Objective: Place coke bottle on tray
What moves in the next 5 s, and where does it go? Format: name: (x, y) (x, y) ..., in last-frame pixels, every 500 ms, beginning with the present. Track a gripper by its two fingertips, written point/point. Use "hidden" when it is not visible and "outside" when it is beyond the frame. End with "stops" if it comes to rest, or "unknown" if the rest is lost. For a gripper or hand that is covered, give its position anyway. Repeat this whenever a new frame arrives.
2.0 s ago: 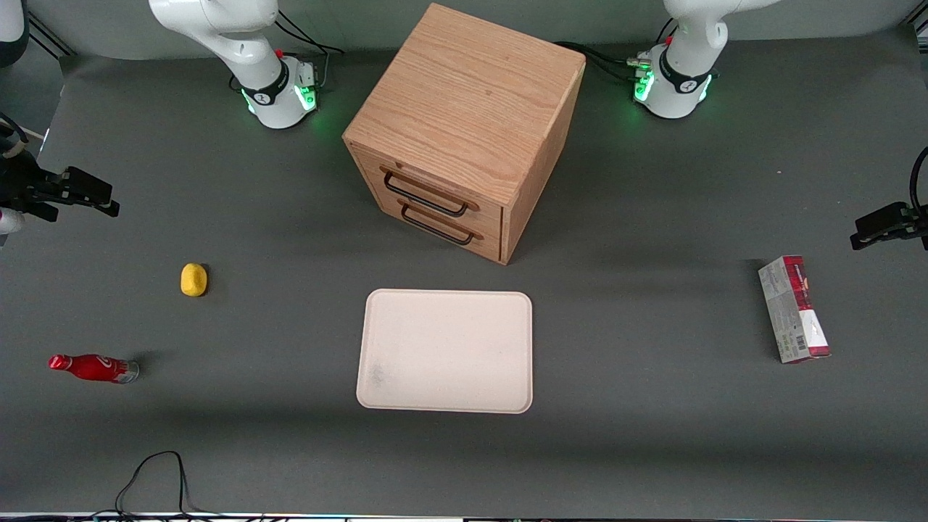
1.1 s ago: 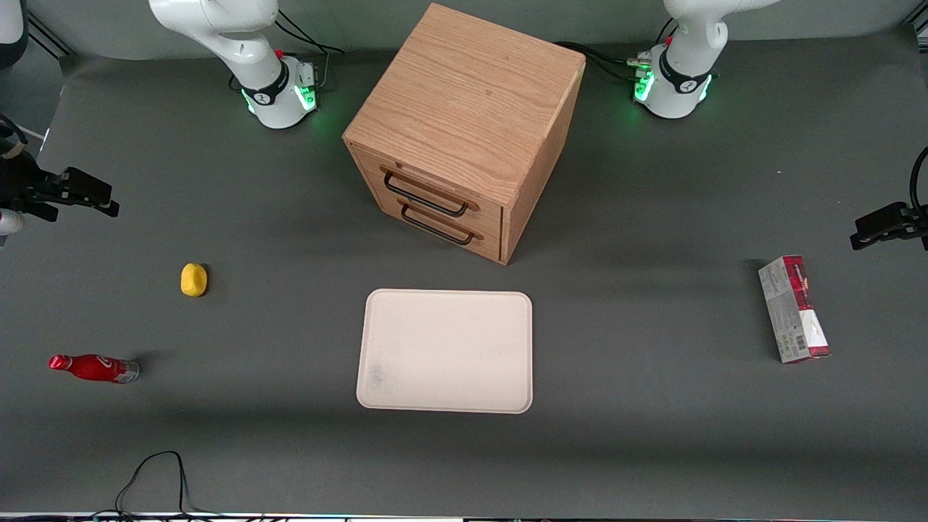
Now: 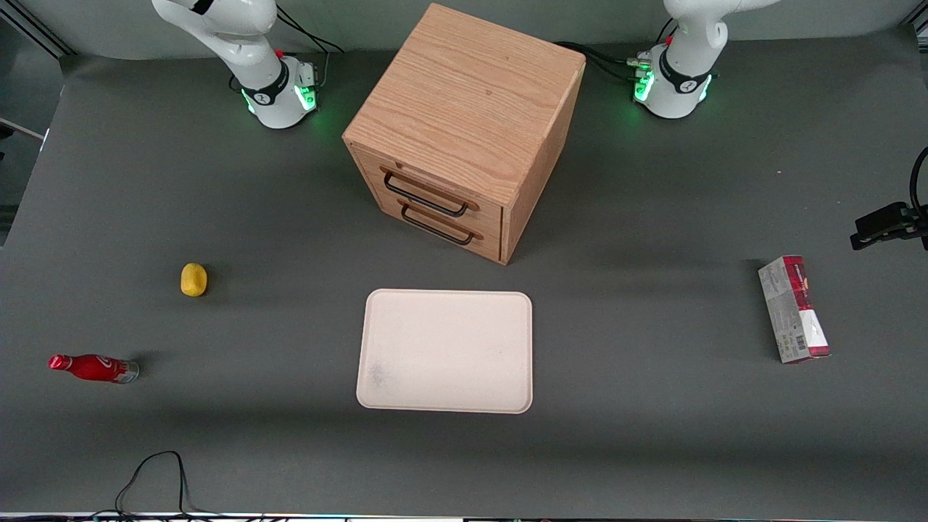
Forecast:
red coke bottle: (96, 368) (96, 368) (96, 368) (96, 368) (96, 368) (96, 368) (96, 368) (72, 357) (40, 340) (87, 320) (160, 299)
gripper: outside outside outside/(20, 322) (1, 347)/(50, 341) (30, 358)/(75, 352) (45, 365)/(88, 359) (60, 367)/(89, 363) (68, 367)/(84, 365) (5, 345)/(23, 341) outside outside

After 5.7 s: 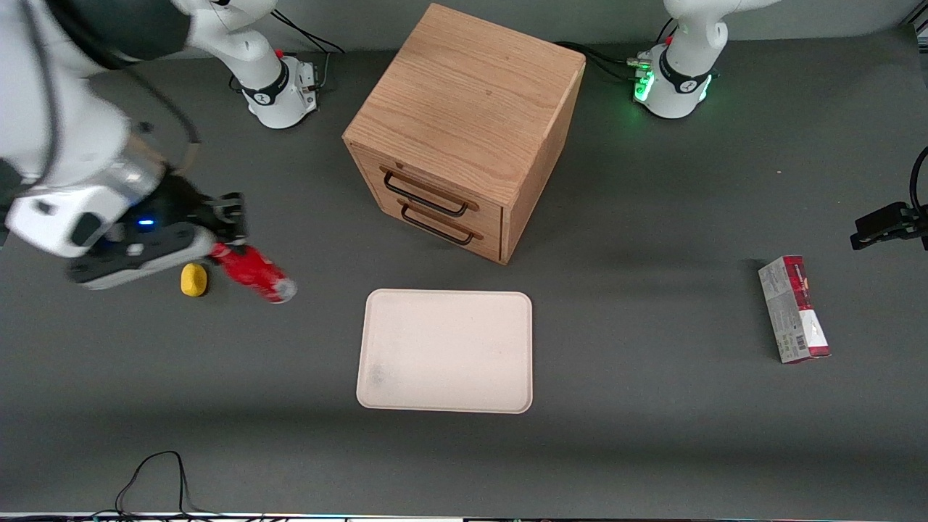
red coke bottle: (254, 271) (322, 294) (371, 328) (379, 353) stops
gripper: (221, 259)/(243, 251) (323, 261)/(344, 254) (349, 326)/(367, 321) (365, 352)/(381, 347) (365, 359)/(383, 354) (330, 340)/(379, 327) (247, 263)/(305, 251) (149, 235)/(205, 231) (103, 214)/(155, 215) (62, 219)/(115, 219) (70, 219)/(123, 218)

